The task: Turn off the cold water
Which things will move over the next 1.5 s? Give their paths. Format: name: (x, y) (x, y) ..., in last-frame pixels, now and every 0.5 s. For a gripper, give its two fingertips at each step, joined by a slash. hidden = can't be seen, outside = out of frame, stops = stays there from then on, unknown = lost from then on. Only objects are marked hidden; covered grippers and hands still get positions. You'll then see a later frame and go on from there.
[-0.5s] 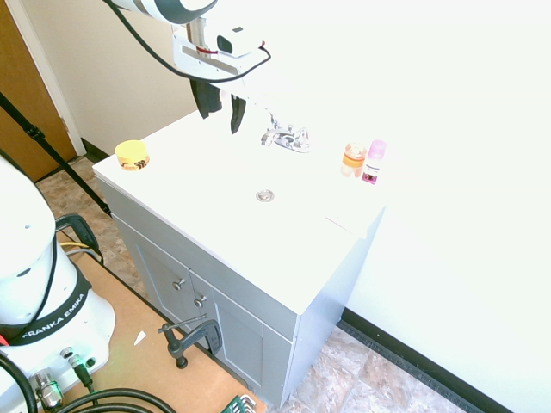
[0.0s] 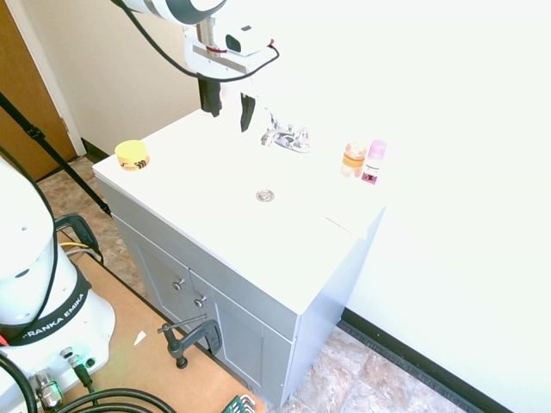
robot gripper: (215, 116)/(243, 132) (271, 125)/(294, 138) (283, 133)/(307, 145) (292, 141)/(315, 152)

